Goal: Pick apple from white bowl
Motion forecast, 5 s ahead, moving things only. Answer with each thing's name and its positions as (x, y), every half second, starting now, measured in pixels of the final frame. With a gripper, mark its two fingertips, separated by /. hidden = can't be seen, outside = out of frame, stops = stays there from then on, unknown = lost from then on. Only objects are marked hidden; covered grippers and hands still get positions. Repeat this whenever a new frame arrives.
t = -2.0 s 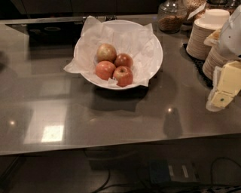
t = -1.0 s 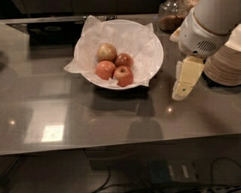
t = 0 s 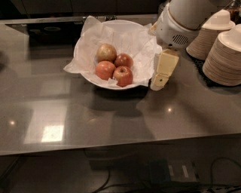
robot gripper with cream fingers: (155, 88)/(149, 33) (148, 82)/(145, 35) (143, 76)/(142, 38) (141, 72)/(140, 41) (139, 71)/(137, 44) (133, 75)/(130, 50) (128, 78)/(124, 57) (128, 80)/(124, 57) (129, 81)/(126, 57) (131, 83)/(128, 58) (133, 84)/(131, 58)

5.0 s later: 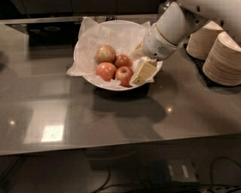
red apple: (125, 77) (125, 77) (125, 77) (125, 76) (125, 76) (125, 76) (125, 76) (124, 76) (125, 75) (127, 73) (131, 67)
robot gripper with cream fingers: (133, 84)/(131, 58) (132, 83)/(129, 59) (126, 80)/(124, 60) (126, 83)/(123, 62) (129, 86)/(126, 63) (129, 87)/(125, 65) (128, 87)/(125, 66) (127, 86)/(125, 66) (128, 84)/(126, 64) (130, 82)/(128, 61) (133, 76)/(132, 55)

